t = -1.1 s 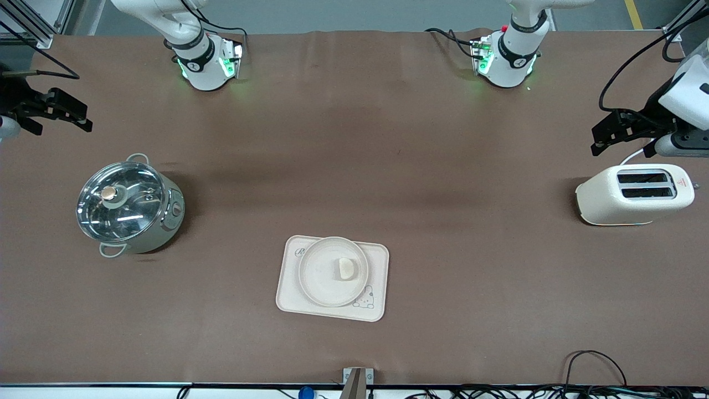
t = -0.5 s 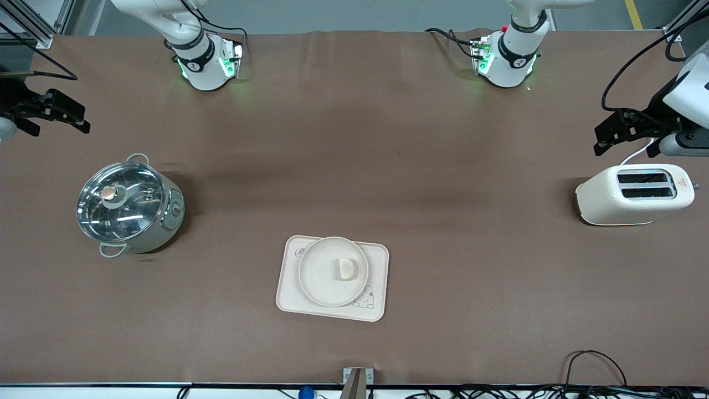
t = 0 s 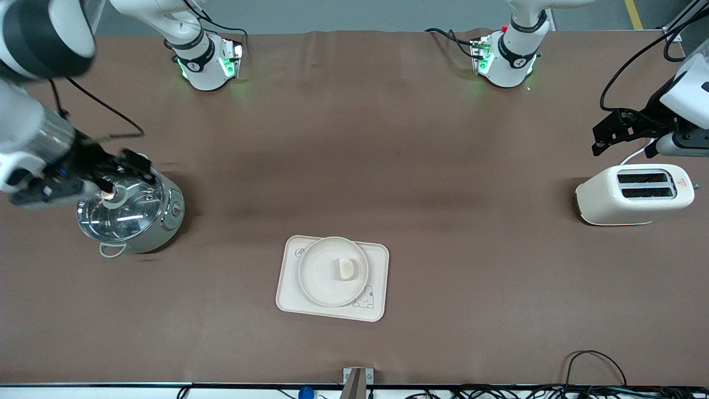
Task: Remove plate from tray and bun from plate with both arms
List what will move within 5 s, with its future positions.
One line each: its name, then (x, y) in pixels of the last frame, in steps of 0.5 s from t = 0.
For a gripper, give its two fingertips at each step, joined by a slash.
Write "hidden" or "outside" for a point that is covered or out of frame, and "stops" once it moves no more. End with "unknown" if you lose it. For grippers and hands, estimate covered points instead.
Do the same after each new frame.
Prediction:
round cream plate: (333, 272) (333, 272) (333, 272) (333, 272) (333, 271) (333, 265) (327, 227) (337, 190) stops
small white bun: (347, 268) (347, 268) (347, 268) (347, 268) (347, 268) (346, 263) (342, 224) (350, 186) (352, 183) (352, 184) hidden
robot's left gripper: (595, 153)/(644, 155) (592, 154)/(640, 156) (592, 153)/(640, 156) (591, 153)/(640, 156) (591, 153)/(640, 156) (591, 153)/(640, 156) (590, 150)/(637, 152) (547, 131)/(592, 133) (437, 172)/(473, 169) (359, 197)/(389, 187) (333, 200)/(361, 190)
robot's right gripper: (115, 190)/(153, 182) (203, 228)/(233, 225) (268, 248)/(295, 248) (286, 264)/(312, 266) (298, 274)/(308, 273) (300, 271)/(302, 271) (293, 234)/(295, 233) (307, 192)/(309, 191) (302, 193)/(313, 191) (293, 201)/(319, 198) (208, 212)/(239, 207)

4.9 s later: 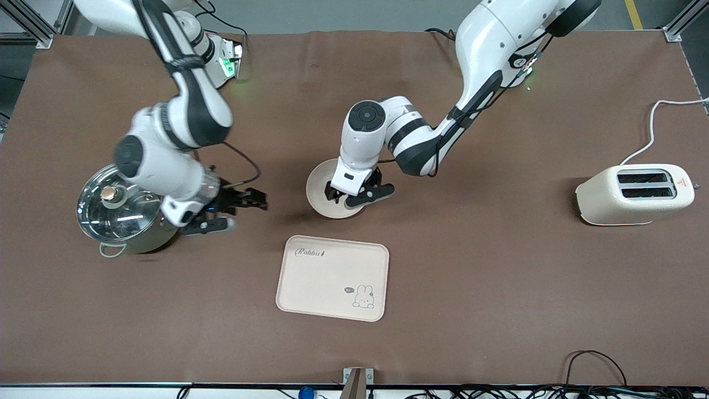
robot's left gripper: (335, 200)/(364, 191) (334, 196)/(360, 186) (341, 193)/(366, 182) (343, 189)/(357, 183) (352, 190)/(355, 189) (444, 229)/(446, 229) (502, 238)/(506, 238) (489, 238)/(513, 240) (487, 237)/(517, 240) (489, 235)/(522, 240) (514, 206)/(554, 209)
robot's right gripper: (237, 212)/(266, 207) (134, 220)/(173, 213) (68, 209)/(111, 202) (39, 184)/(85, 178) (23, 169)/(69, 163) (29, 167)/(75, 162) (30, 167)/(76, 163) (30, 165)/(77, 161) (22, 163)/(68, 160) (16, 158)/(64, 155) (22, 159)/(70, 155)

